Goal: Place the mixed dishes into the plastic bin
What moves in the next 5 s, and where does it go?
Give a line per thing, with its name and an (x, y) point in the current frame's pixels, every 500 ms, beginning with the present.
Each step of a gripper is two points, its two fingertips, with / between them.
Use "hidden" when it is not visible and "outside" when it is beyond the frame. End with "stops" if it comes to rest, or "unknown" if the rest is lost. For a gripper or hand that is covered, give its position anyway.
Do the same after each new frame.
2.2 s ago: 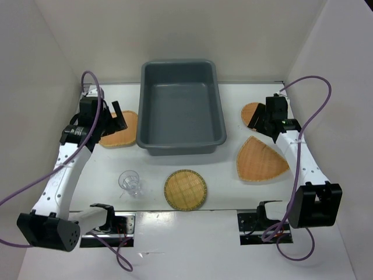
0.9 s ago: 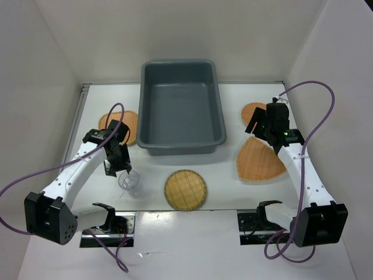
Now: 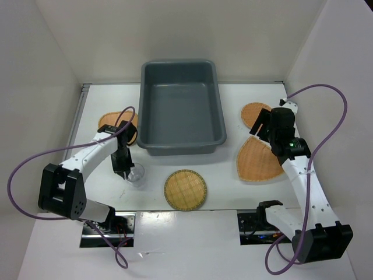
clear plastic cup: (136, 175) (140, 178) (164, 130) (161, 128) (155, 131) stops
square orange woven tray: (118, 128) (118, 128) (118, 128) (118, 128) (118, 128) (118, 128) (118, 128) (118, 128) (119, 128) (119, 126) (106, 120)
robot's left gripper: (125, 178)/(125, 178) (130, 182)/(130, 182) (164, 121)/(164, 121) (151, 125)/(151, 125) (147, 129)/(150, 129) (145, 110)/(162, 108) (87, 103)/(99, 90) (94, 143)/(102, 128) (103, 149)/(107, 138) (107, 141)/(107, 140) (88, 132)/(88, 130)
robot's right gripper: (254, 127)/(269, 133) (253, 127)/(268, 134) (252, 128)/(268, 134) (252, 128)/(267, 134) (252, 128)/(267, 134) (251, 128)/(267, 134) (250, 128)/(265, 133) (247, 128)/(263, 133) (246, 130)/(262, 135) stops

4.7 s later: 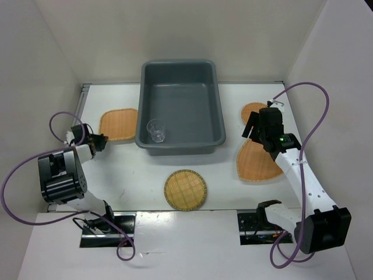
square orange woven tray: (119, 124) (96, 117) (119, 75) (188, 101) (189, 105) stops
robot's left gripper: (105, 140)/(105, 138) (80, 123)/(80, 121) (105, 63)/(106, 61) (171, 91)/(172, 90) (170, 96)/(171, 95) (167, 103)/(175, 95) (165, 78)/(176, 68) (140, 58)/(153, 48) (136, 92)/(148, 82) (132, 89)/(146, 80) (133, 93)/(146, 83)
robot's right gripper: (246, 131)/(261, 136) (246, 131)/(261, 136) (245, 131)/(260, 136) (245, 131)/(260, 136) (245, 131)/(260, 136) (246, 131)/(261, 136) (250, 131)/(265, 136) (257, 140)/(271, 146) (265, 145)/(279, 151) stops

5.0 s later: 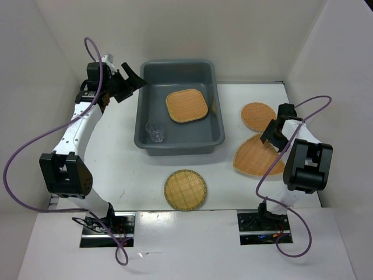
fan-shaped orange woven tray: (258, 156) (255, 154) (246, 157) (241, 155) (238, 154) (241, 150) (247, 142) (252, 136) (262, 112) (245, 86) (214, 90)
robot's left gripper: (133, 93)/(146, 83) (128, 92)/(142, 81) (130, 95)/(143, 85) (130, 96)/(143, 86) (127, 96)/(140, 85) (122, 97)/(135, 85) (120, 97)/(133, 85) (119, 99)/(133, 87) (120, 100)/(133, 88) (120, 108)/(133, 97) (119, 110)/(132, 99)
robot's right gripper: (265, 144)/(278, 151) (260, 147)/(273, 155) (255, 145)/(266, 153) (252, 149)/(263, 157) (253, 150)/(257, 154) (261, 149)/(261, 149) (268, 146)/(268, 146) (271, 136)/(271, 136) (279, 115)/(279, 115) (254, 80)/(254, 80) (206, 78)/(206, 78)

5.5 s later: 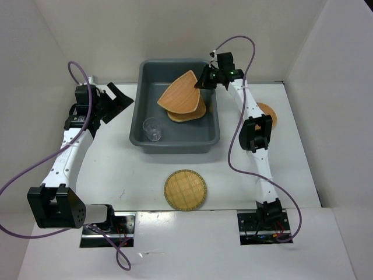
robot's left gripper: (118, 111)/(132, 100) (118, 111)/(132, 100) (118, 113)/(132, 102) (117, 114)/(131, 102) (114, 114)/(129, 103) (121, 118)/(135, 112) (150, 178)/(161, 174) (152, 190)/(158, 183) (153, 187)/(163, 177) (167, 177)/(179, 169) (163, 189)/(177, 182)
robot's right gripper: (195, 87)/(195, 87) (197, 91)/(197, 91) (193, 90)/(197, 91) (193, 90)/(198, 91) (204, 76)/(215, 79) (263, 97)/(275, 103) (262, 99)/(273, 106) (259, 99)/(269, 105) stops

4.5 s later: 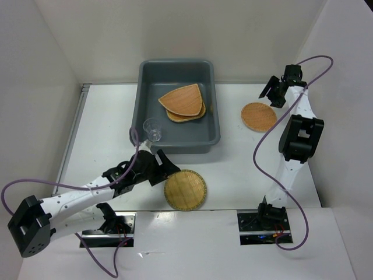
round yellow bamboo plate: (185, 190) (184, 190) (182, 189) (184, 189) (199, 184) (200, 178) (201, 151) (186, 107) (176, 99) (180, 94) (181, 97)
robot's left gripper: (167, 177)/(179, 169) (163, 189)/(177, 182) (159, 191)/(174, 184) (164, 192)/(174, 187) (180, 184)/(180, 184) (185, 174)/(185, 174) (207, 158)/(207, 158) (188, 102)/(188, 102) (163, 96)/(163, 96) (168, 90)/(168, 90) (165, 98)/(171, 93)
robot's right gripper: (260, 98)/(270, 105) (260, 97)/(270, 104) (259, 97)/(269, 104) (259, 97)/(269, 104) (260, 98)/(270, 105) (260, 94)/(270, 102) (263, 93)/(273, 101) (265, 92)/(274, 100) stops

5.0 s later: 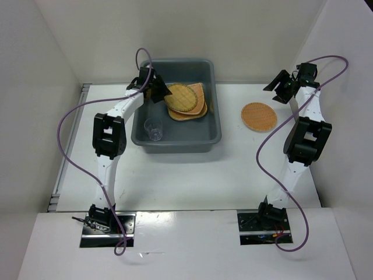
round orange woven plate: (259, 117) (259, 117) (259, 116) (255, 113) (253, 106) (248, 95) (212, 59) (181, 84) (175, 91) (177, 94) (181, 97)
robot's left gripper: (164, 98)/(171, 93) (148, 92)/(164, 86) (141, 89)/(160, 84) (145, 97)/(163, 93) (145, 99)/(163, 95) (145, 99)/(163, 95) (145, 103)/(163, 99) (143, 109)/(161, 106) stops
robot's right gripper: (265, 90)/(273, 98) (273, 94)/(283, 102) (269, 122)/(278, 131) (262, 120)/(267, 126) (261, 110)/(261, 110) (258, 96)/(258, 96) (225, 61)/(225, 61) (193, 84)/(193, 84) (188, 87)/(188, 87) (189, 91)/(190, 91) (190, 90)/(194, 92)

